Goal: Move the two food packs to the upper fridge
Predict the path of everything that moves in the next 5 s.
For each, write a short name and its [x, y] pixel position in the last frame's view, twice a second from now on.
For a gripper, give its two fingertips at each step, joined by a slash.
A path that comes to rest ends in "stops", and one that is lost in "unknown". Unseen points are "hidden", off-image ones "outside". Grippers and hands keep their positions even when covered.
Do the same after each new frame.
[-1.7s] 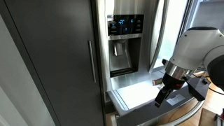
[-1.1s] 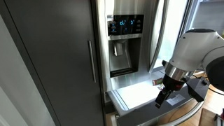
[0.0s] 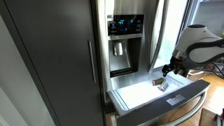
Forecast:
gripper: [174, 74]/[164, 77] [176, 71]/[166, 73] [176, 71]/[166, 73] [178, 70]/[167, 70] [178, 75]/[168, 76] [176, 79]/[166, 79] [176, 80]/[166, 80] [174, 83]/[165, 83] [170, 84]/[161, 83] [168, 84]/[160, 83] [165, 85]/[162, 84]

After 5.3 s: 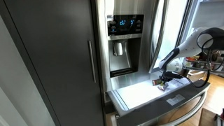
silver and yellow food pack: [163, 86] [163, 85] [164, 79] [160, 73] hidden hidden hidden hidden hidden hidden hidden
gripper: [164, 84]/[163, 84] [165, 83]/[164, 83] [165, 76]/[165, 76] [163, 70]/[162, 70] [156, 65]/[156, 65] [153, 61]/[153, 61] [151, 59]/[151, 59] [155, 59]/[151, 57] [166, 64]/[159, 61] [173, 72]/[164, 68] [176, 77]/[166, 74]

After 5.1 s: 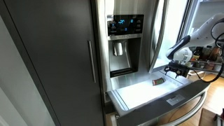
gripper: [176, 78]/[166, 75] [173, 83]/[164, 81] [169, 83]/[161, 80] [166, 83]/[158, 79] [164, 83]/[157, 79] [161, 82]/[158, 81] [160, 81]/[160, 81] [162, 82]/[158, 80] [162, 83]/[158, 81] [160, 83]/[160, 82] [160, 83]/[160, 83]

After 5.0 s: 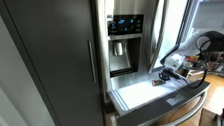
brown and green food pack: [159, 83] [164, 85] [163, 85] [163, 85] [163, 85] [163, 85] [163, 84] [163, 82] [162, 76] [159, 69] hidden
gripper: [160, 83]/[160, 83] [164, 80]/[164, 80] [165, 78]/[163, 77] [168, 81]/[161, 79] [169, 84]/[161, 81] [168, 85]/[160, 83] [166, 84]/[162, 83] [165, 82]/[164, 82] [166, 78]/[165, 77] [161, 69]/[159, 68] [154, 60]/[153, 59]

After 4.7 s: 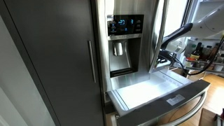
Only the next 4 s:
brown and green food pack: [155, 66] hidden hidden hidden hidden [157, 60] stops
gripper: [157, 65]/[156, 64] [152, 56]/[151, 55] [153, 53]/[152, 52] [154, 54]/[151, 52] [155, 55]/[150, 50] [161, 59]/[155, 55] [173, 62]/[165, 59] [187, 61]/[176, 60] [193, 55]/[182, 53]

